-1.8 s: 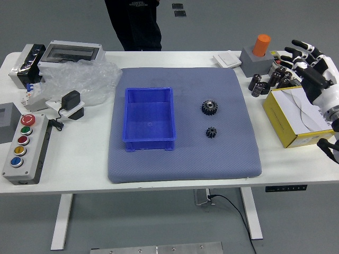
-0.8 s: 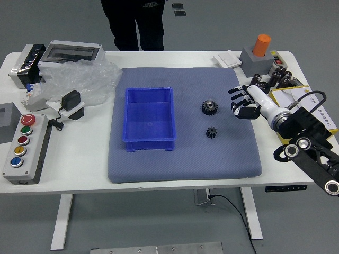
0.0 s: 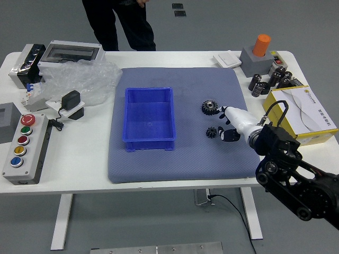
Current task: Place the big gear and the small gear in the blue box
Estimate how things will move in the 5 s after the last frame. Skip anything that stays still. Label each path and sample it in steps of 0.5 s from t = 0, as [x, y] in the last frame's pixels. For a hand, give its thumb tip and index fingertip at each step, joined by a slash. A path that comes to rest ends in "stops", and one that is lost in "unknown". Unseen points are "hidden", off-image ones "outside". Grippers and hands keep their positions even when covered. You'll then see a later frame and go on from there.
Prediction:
small black gear: [211, 132] [211, 132] [211, 132] [212, 132] [212, 133] [211, 133] [212, 129] [213, 124] [212, 114] [202, 105] [177, 103]
white and black robot hand: [220, 128]/[215, 112] [216, 134]/[211, 117] [214, 139]/[209, 121] [213, 140]/[208, 122] [213, 140]/[210, 127] [211, 139]/[210, 128] [211, 136]/[211, 124] [212, 130]/[212, 118] [211, 121]/[212, 108] [202, 113]/[201, 99] [178, 112]/[175, 97]

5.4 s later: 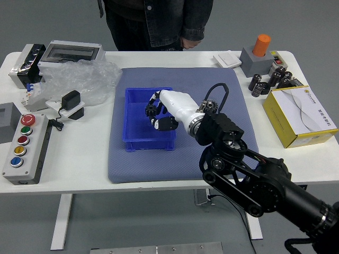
small black gear: [150, 111] [145, 125] [145, 134] stops
big black gear: [209, 107] [209, 107] [209, 107] [209, 107] [209, 107] [209, 107] [209, 107] [209, 107] [209, 107] [210, 100] [203, 89]
white and black robot hand: [152, 120]/[149, 105] [147, 125]/[146, 102] [163, 112]/[167, 81] [193, 98]/[199, 75] [205, 106]/[210, 87] [208, 110]/[212, 93] [206, 112]/[209, 96] [205, 114]/[208, 99] [206, 114]/[207, 100] [207, 107]/[208, 93] [200, 96]/[201, 81]

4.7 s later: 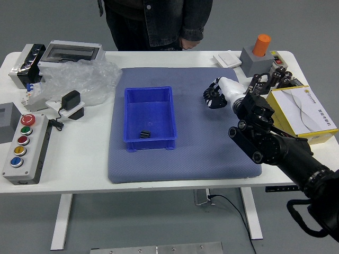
small black gear: [145, 134] [145, 134] [145, 134] [145, 134] [143, 137] [150, 138] [159, 137] [168, 137] [178, 137] [187, 136] [197, 136]
big black gear: [211, 95] [197, 84] [170, 80] [150, 98] [145, 117] [153, 120] [163, 119] [173, 118] [183, 117] [193, 116] [203, 115]
white and black robot hand: [208, 102]/[209, 88] [195, 93]/[195, 76] [169, 90]/[168, 70] [150, 108]/[147, 88] [145, 110]/[151, 78] [159, 107]/[167, 72] [177, 105]/[184, 70] [195, 102]/[201, 67] [214, 100]/[218, 64] [232, 97]/[236, 62] [250, 95]/[253, 59]

